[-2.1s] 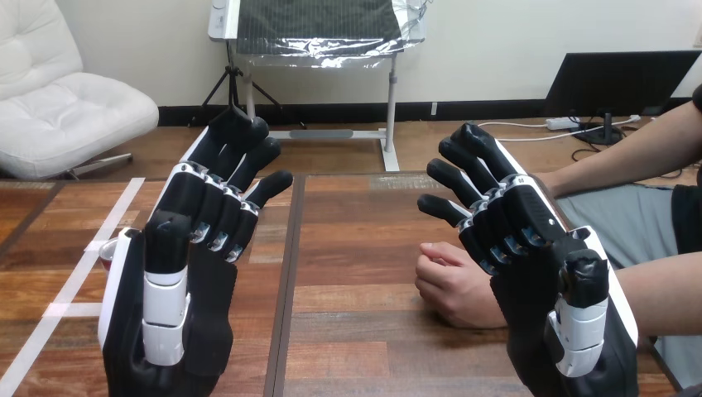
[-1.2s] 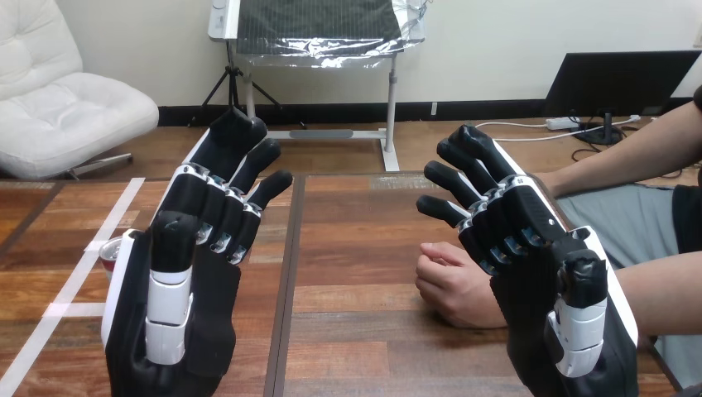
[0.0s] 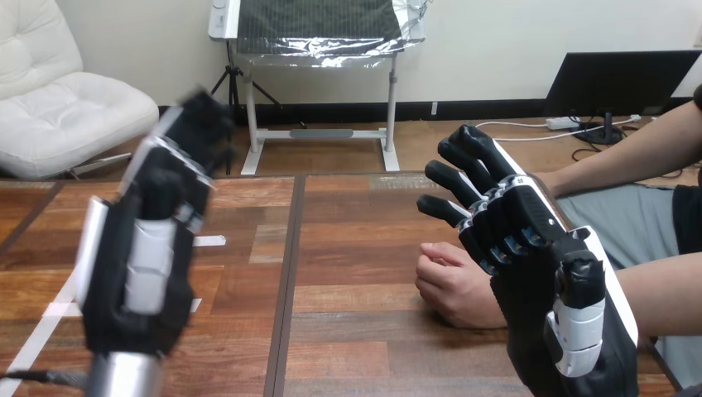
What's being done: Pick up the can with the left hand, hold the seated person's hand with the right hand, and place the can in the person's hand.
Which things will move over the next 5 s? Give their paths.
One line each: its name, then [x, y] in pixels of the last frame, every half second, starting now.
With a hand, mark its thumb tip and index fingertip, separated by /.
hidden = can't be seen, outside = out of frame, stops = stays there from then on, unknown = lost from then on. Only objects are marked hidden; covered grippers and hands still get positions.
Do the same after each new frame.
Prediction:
left robot hand: [163, 178]/[201, 93] [140, 144]/[146, 56] [143, 119]/[112, 29] [164, 105]/[109, 22] [183, 109]/[126, 42] [194, 135]/[133, 73] [203, 177]/[135, 105] [201, 201]/[130, 115] [195, 209]/[129, 121] [190, 220]/[125, 137] [188, 233]/[122, 157]
human hand on the right: [520, 204]/[502, 197] [520, 204]/[502, 197] [520, 204]/[502, 197] [520, 204]/[502, 197] [520, 204]/[502, 197] [521, 204]/[503, 197] [522, 204]/[505, 197] [542, 206]/[520, 199] [555, 204]/[535, 197] [577, 200]/[566, 192] [617, 175]/[609, 165]

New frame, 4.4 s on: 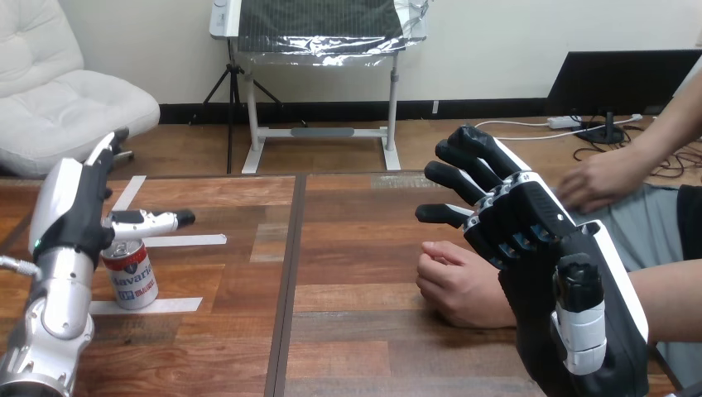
left robot hand: [191, 217]/[125, 133] [188, 230]/[123, 153] [186, 243]/[120, 172] [183, 259]/[120, 193] [179, 277]/[120, 214] [173, 288]/[114, 228] [170, 290]/[110, 232] [171, 287]/[112, 231] [171, 284]/[115, 230] [175, 279]/[118, 229] [177, 275]/[120, 228]
human hand on the right: [569, 205]/[557, 197] [609, 180]/[601, 170] [649, 155]/[644, 143] [670, 140]/[666, 127] [640, 143]/[636, 132] [585, 144]/[584, 135] [558, 133]/[558, 124] [554, 122]/[555, 115] [550, 111]/[552, 105] [551, 109]/[553, 104] [551, 125]/[553, 120]

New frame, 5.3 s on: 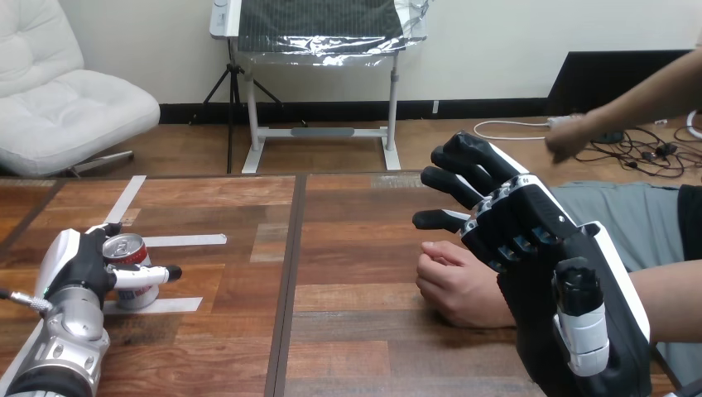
red and white drink can: [131, 273] [131, 273] [131, 273] [134, 277] [131, 284] [116, 304] [100, 324] [92, 333] [90, 337] stops
left robot hand: [178, 272]/[120, 228] [177, 264]/[126, 224] [166, 250]/[128, 223] [165, 244]/[131, 228] [164, 243]/[131, 228] [165, 243]/[132, 227] [166, 242]/[134, 225] [168, 241]/[136, 224] [172, 241]/[140, 223] [175, 248]/[141, 217] [168, 233]/[122, 188]
human hand on the right: [548, 146]/[551, 141] [529, 189]/[516, 182] [524, 200]/[507, 193] stops

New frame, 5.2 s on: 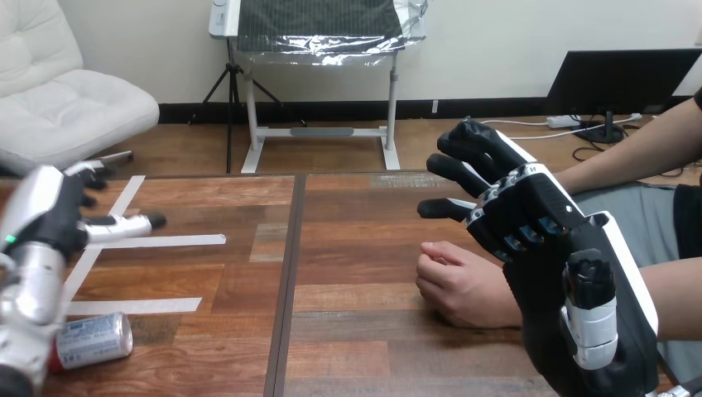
red and white drink can: [89, 341] [88, 335] [90, 325] [91, 315] [93, 304] [94, 300] [94, 304] [95, 308] [99, 314] stops
left robot hand: [162, 220]/[110, 171] [147, 200]/[92, 149] [141, 216]/[89, 159] [143, 250]/[99, 185] [145, 285]/[108, 211] [147, 307]/[111, 236] [150, 309]/[104, 257] [153, 312]/[99, 275] [158, 313]/[102, 277] [160, 316]/[103, 279] [158, 321]/[103, 279]
right robot hand: [589, 261]/[467, 123] [589, 261]/[468, 120] [592, 260]/[470, 119] [596, 259]/[473, 118] [601, 258]/[476, 117] [614, 262]/[480, 115] [642, 275]/[483, 113] [668, 285]/[487, 110] [684, 285]/[495, 107] [694, 285]/[499, 105] [694, 284]/[499, 105]

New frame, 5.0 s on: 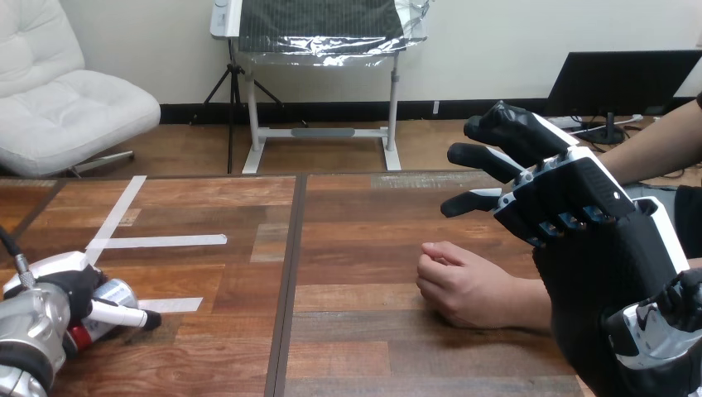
red and white drink can: [97, 315] [92, 311] [87, 307] [90, 305] [94, 306] [97, 307] [99, 307] [100, 308] [101, 307] [104, 306] [109, 298]
left robot hand: [158, 321]/[103, 279] [150, 325]/[103, 270] [143, 327]/[103, 270] [135, 331]/[109, 270] [131, 331]/[108, 270] [129, 330]/[105, 271] [128, 329]/[102, 271] [129, 330]/[100, 272] [130, 329]/[99, 272] [134, 327]/[102, 271] [139, 322]/[107, 265]
right robot hand: [694, 284]/[499, 105] [691, 286]/[496, 104] [688, 287]/[496, 104] [688, 286]/[496, 104] [688, 286]/[497, 104] [688, 286]/[497, 104] [688, 286]/[498, 104] [688, 286]/[499, 103] [686, 285]/[499, 103] [683, 284]/[498, 103] [680, 282]/[497, 103]

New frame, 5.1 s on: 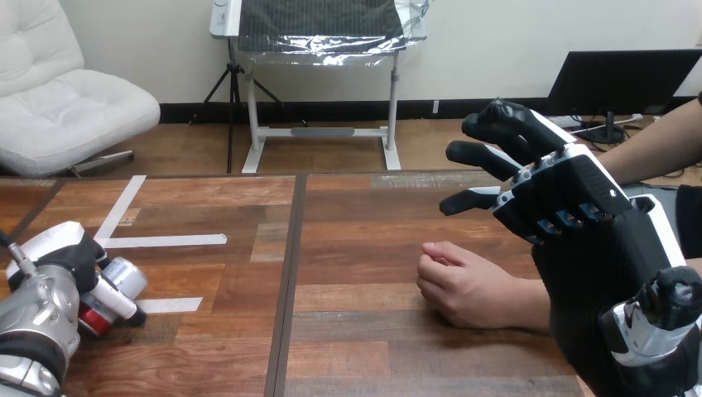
red and white drink can: [111, 296] [113, 283] [125, 270] [144, 247] [165, 219] [182, 194] [186, 184] [192, 179] [199, 174] stops
left robot hand: [140, 320]/[107, 263] [149, 304]/[113, 245] [162, 291]/[127, 232] [181, 269]/[148, 210] [204, 240]/[170, 183] [224, 214]/[189, 159] [231, 202]/[196, 148] [239, 197]/[207, 146] [249, 192]/[221, 148] [255, 188]/[229, 147] [258, 188]/[231, 146]
right robot hand: [679, 282]/[497, 103] [668, 283]/[494, 104] [653, 280]/[487, 105] [597, 269]/[470, 115] [546, 264]/[445, 135] [502, 260]/[425, 152] [486, 258]/[430, 156] [468, 257]/[438, 153] [462, 257]/[448, 151] [470, 257]/[464, 152] [484, 264]/[479, 163]

